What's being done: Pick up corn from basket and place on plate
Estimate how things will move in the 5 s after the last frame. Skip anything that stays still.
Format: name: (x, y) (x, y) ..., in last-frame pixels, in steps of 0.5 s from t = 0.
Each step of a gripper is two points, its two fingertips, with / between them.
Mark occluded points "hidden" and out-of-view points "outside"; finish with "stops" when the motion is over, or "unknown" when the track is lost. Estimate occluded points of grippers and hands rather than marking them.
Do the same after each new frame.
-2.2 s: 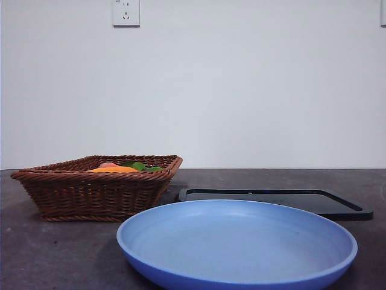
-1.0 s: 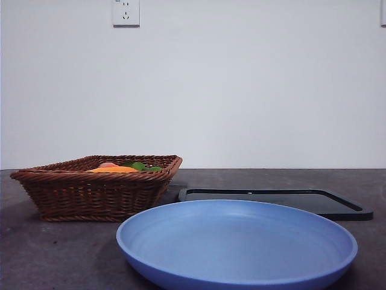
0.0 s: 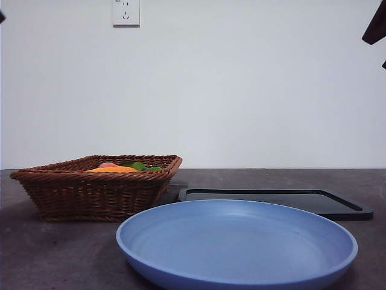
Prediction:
blue plate: (237, 246) (237, 246) (237, 246) (239, 248) (268, 169) (288, 105) (288, 100) (289, 100) (289, 101) (261, 161) (251, 163)
orange-yellow corn cob: (112, 179) (112, 179) (112, 179) (112, 179) (112, 179) (112, 179) (112, 179) (113, 179) (115, 179) (155, 81) (206, 127)
left gripper: (1, 22)/(5, 18) (4, 16)/(10, 11) (4, 16)/(10, 11) (6, 20)/(11, 16) (30, 92)/(73, 58) (81, 144)/(122, 137) (93, 178)/(132, 178) (94, 182)/(128, 184) (104, 180)/(122, 184) (144, 83)/(170, 76) (194, 128)/(224, 122)
right gripper: (366, 42)/(384, 67) (322, 119)/(350, 140) (304, 217)/(339, 228) (309, 234)/(319, 239) (332, 152)/(339, 159) (352, 98)/(360, 107) (354, 92)/(362, 103) (354, 93)/(362, 103) (355, 94)/(362, 104) (327, 160)/(331, 165) (317, 166)/(322, 170)

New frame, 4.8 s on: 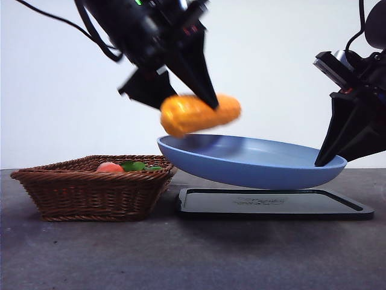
blue plate: (252, 162) (250, 166) (255, 172) (252, 184) (251, 191) stops
orange-yellow corn cob: (200, 115) (216, 147) (268, 161) (270, 175) (270, 184) stops
left gripper: (189, 116)/(217, 108) (202, 148)/(236, 144) (206, 103)/(237, 81) (192, 33)/(216, 21) (186, 11)/(207, 0) (185, 13)/(206, 0) (180, 17)/(200, 0) (177, 14)/(186, 6) (178, 13)/(184, 7) outside outside
right gripper: (317, 166)/(322, 170) (316, 167)/(321, 171) (318, 175)/(323, 178) (309, 178)/(314, 182) (303, 185)/(312, 192) (311, 137)/(328, 148) (310, 46)/(333, 61) (318, 76)/(330, 84) (320, 87)/(329, 93) stops

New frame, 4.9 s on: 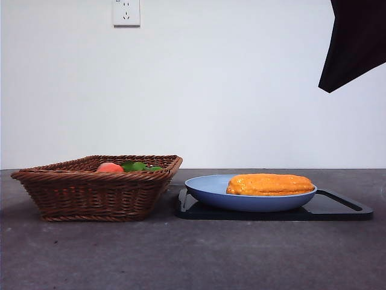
right gripper: (320, 87)/(329, 92) (320, 87)/(329, 92) (320, 87)/(329, 92) (320, 87)/(329, 92) (334, 39)/(341, 45) outside outside outside outside outside outside

